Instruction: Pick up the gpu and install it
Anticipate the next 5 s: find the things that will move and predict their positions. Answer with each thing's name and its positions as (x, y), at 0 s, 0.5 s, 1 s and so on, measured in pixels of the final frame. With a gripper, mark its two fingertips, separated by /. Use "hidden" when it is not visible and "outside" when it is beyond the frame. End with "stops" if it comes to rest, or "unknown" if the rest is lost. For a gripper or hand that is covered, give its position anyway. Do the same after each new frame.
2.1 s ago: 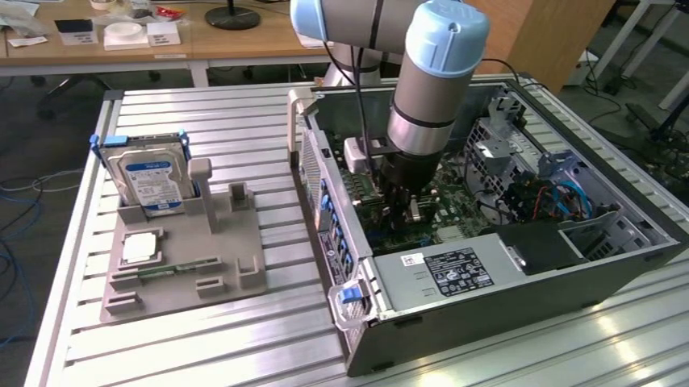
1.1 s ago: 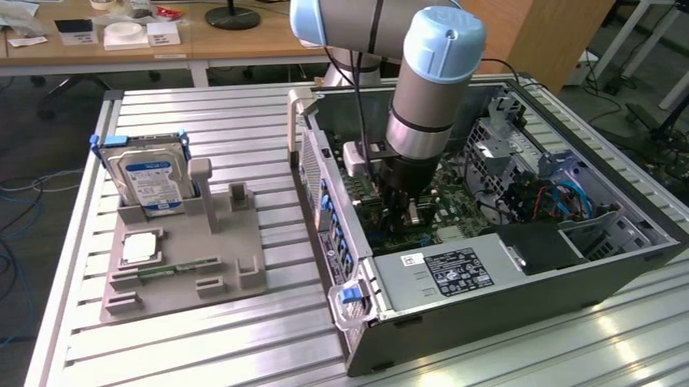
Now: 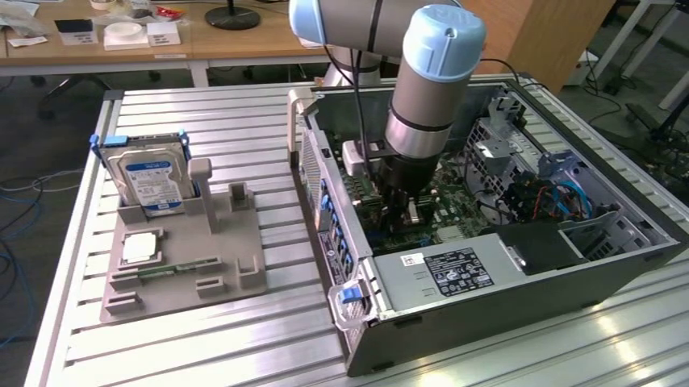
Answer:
gripper: (385, 223)/(390, 236) (385, 222)/(390, 235) (386, 221)/(391, 234) (386, 219)/(391, 232) (387, 214)/(393, 228) (390, 207)/(395, 220) (392, 199)/(398, 212) (393, 201)/(397, 210) stops

